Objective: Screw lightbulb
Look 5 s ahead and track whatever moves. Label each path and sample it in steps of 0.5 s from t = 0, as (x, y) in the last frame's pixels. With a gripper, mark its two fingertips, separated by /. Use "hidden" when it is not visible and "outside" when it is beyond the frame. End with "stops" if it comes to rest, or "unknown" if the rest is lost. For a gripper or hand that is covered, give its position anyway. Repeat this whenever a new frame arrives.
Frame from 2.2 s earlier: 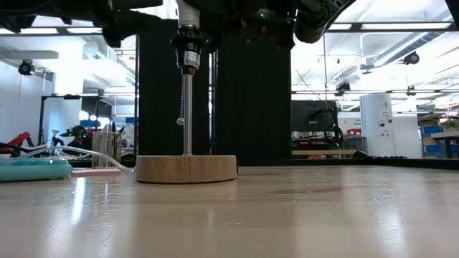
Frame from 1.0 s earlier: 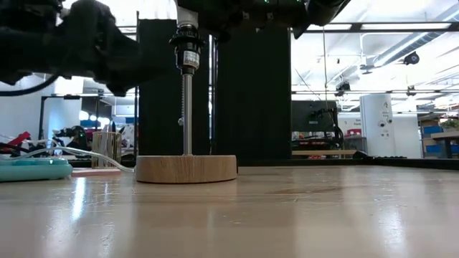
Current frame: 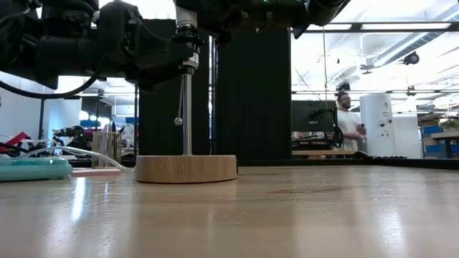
table lamp with wooden base: (186, 125) (186, 125) (186, 125) (188, 125) (190, 124) (190, 124) (190, 124) (190, 124) (187, 122) (190, 114) (178, 108)
robot's left gripper: (195, 70)/(193, 58) (194, 81)/(192, 73) (168, 71)/(152, 55) (169, 73)/(141, 56) (193, 87)/(170, 75) (193, 94)/(173, 77) (200, 90)/(188, 80) (209, 63)/(183, 48) (200, 67)/(187, 58) (205, 62)/(198, 54) (198, 58)/(194, 51)

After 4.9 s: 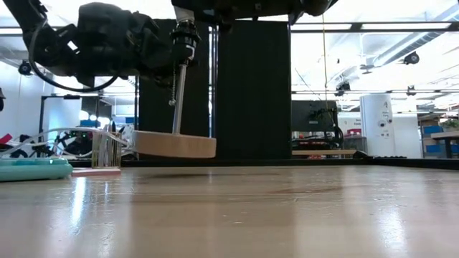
table lamp with wooden base: (177, 110) (180, 103) (182, 97) (179, 89) (179, 83) (192, 70) (192, 45) (192, 34) (189, 30) (191, 40) (197, 63)
robot's left gripper: (197, 59)/(193, 51) (200, 49)/(196, 42) (198, 48)/(194, 41) (196, 41)/(191, 32) (205, 31)/(198, 20) (234, 5)/outside outside outside outside outside (208, 24)/(208, 21)
robot's right gripper: (174, 8)/(178, 14) (175, 0)/(179, 7) outside outside outside outside outside outside outside outside outside

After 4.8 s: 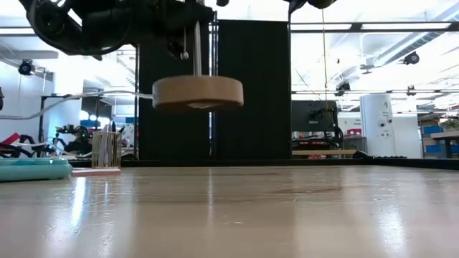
table lamp with wooden base: (197, 54) (196, 76) (196, 93) (199, 94) (198, 102) (194, 119) (188, 127) (184, 131) stops
white lightbulb: hidden hidden (203, 0) (199, 1) (197, 4) (193, 16) (187, 19) (184, 21) stops
robot's left gripper: (212, 12)/(211, 9) (205, 43)/(206, 41) (211, 61)/(214, 60) (214, 63)/(220, 59) (212, 66)/(218, 62) (209, 71)/(213, 67) (193, 83)/(192, 79) (191, 84)/(179, 77) (203, 91)/(182, 84) (199, 99)/(185, 92) (177, 90)/(179, 87)
robot's right gripper: outside outside (190, 18)/(198, 23) (190, 19)/(197, 25) (189, 19)/(196, 24) (188, 32)/(195, 36) (176, 41)/(183, 47) stops

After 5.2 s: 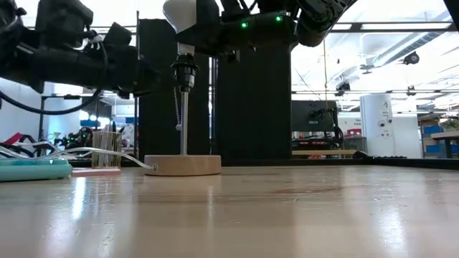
table lamp with wooden base: (184, 131) (184, 132) (185, 132) (185, 132) (185, 132) (186, 131) (187, 124) (186, 118) (181, 120) (179, 124) (181, 125)
white lightbulb: (184, 22) (185, 23) (186, 23) (186, 23) (186, 23) (185, 22) (187, 12) (190, 8) (191, 14) (194, 23) (195, 27)
robot's left gripper: (173, 87)/(178, 85) (187, 95)/(200, 93) (184, 89)/(200, 85) (187, 91)/(200, 86) (188, 91)/(199, 87) (190, 90)/(200, 87) (196, 83)/(203, 78) (202, 73)/(207, 66) (190, 73)/(197, 68) (189, 82)/(197, 81) (195, 86)/(202, 84)
robot's right gripper: (175, 40)/(181, 46) (176, 43)/(183, 48) (176, 44)/(183, 49) (176, 44)/(183, 49) (176, 44)/(183, 49) (175, 41)/(182, 47) (175, 34)/(178, 41) (179, 22)/(178, 30) (177, 31)/(180, 38) (184, 49)/(190, 53) (183, 57)/(192, 63)

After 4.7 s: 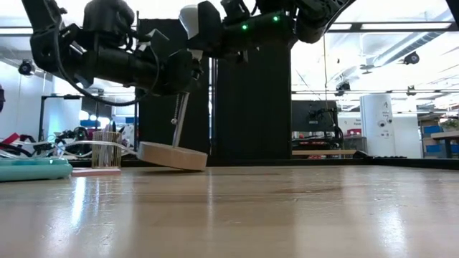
table lamp with wooden base: (179, 125) (183, 125) (188, 112) (193, 98) (190, 88) (188, 81) (189, 79) (191, 77) (187, 82) (180, 93) (184, 98)
white lightbulb: (196, 27) (194, 27) (197, 14) (200, 2) (200, 0) (200, 0) hidden hidden hidden (209, 4) (217, 9)
robot's left gripper: (194, 85)/(201, 83) (196, 86)/(202, 84) (205, 74)/(209, 69) (210, 55)/(212, 48) (209, 41)/(210, 32) (210, 39)/(210, 29) (221, 35)/(221, 24) (223, 32)/(223, 22) (210, 39)/(213, 31) (200, 59)/(207, 59) (201, 66)/(208, 66)
robot's right gripper: (185, 52)/(193, 57) (180, 54)/(190, 62) (183, 26)/(190, 43) outside/(187, 18) outside outside outside outside outside (194, 19)/(199, 26) (199, 35)/(208, 42)

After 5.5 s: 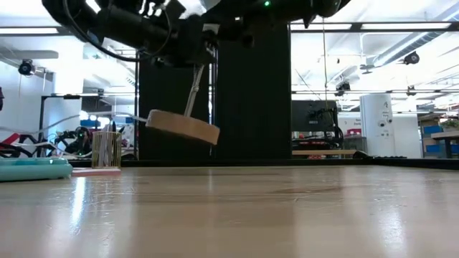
table lamp with wooden base: (191, 95) (199, 75) (201, 64) (203, 56) (204, 53) (201, 70) (203, 78) (205, 85) (212, 69) (212, 47) (209, 33)
white lightbulb: (217, 6) hidden hidden hidden hidden (223, 0) (226, 1) (229, 2) (235, 0) hidden hidden
robot's left gripper: (209, 64)/(215, 61) (221, 41)/(224, 34) (229, 14)/(229, 4) (236, 9)/outside (236, 10)/outside (225, 32)/(229, 24) (218, 60)/(225, 58) (219, 63)/(225, 60) (232, 34)/(235, 27) (241, 10)/outside outside
robot's right gripper: (198, 19)/(205, 32) outside outside outside outside outside (207, 28)/(213, 35) (209, 29)/(218, 39) outside/(225, 8) outside outside

